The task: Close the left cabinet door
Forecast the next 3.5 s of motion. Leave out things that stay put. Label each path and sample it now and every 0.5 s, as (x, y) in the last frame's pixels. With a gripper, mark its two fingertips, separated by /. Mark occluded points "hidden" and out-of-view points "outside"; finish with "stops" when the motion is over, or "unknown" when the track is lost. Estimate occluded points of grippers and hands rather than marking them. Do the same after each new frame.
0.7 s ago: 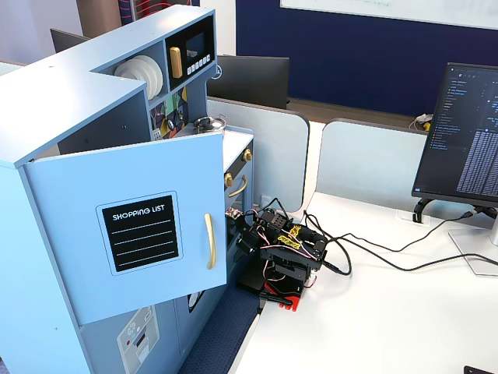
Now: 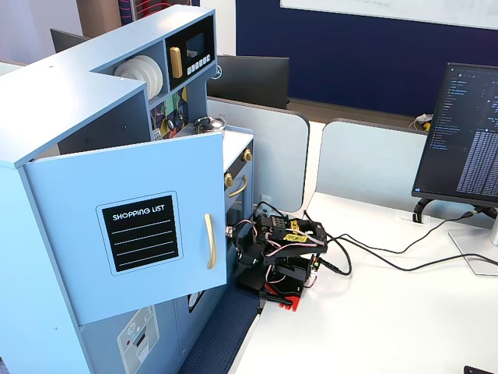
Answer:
blue cabinet door with shopping list: (135, 224) (135, 224) (135, 224) (131, 218) (122, 210) (109, 206) (102, 203) (102, 203)
black robot gripper: (230, 272)/(235, 276) (231, 291)/(240, 296) (231, 310)/(244, 315) (201, 302)/(213, 310) (175, 277)/(184, 287) (187, 257)/(191, 265) (204, 248)/(206, 254) (228, 255)/(231, 259)

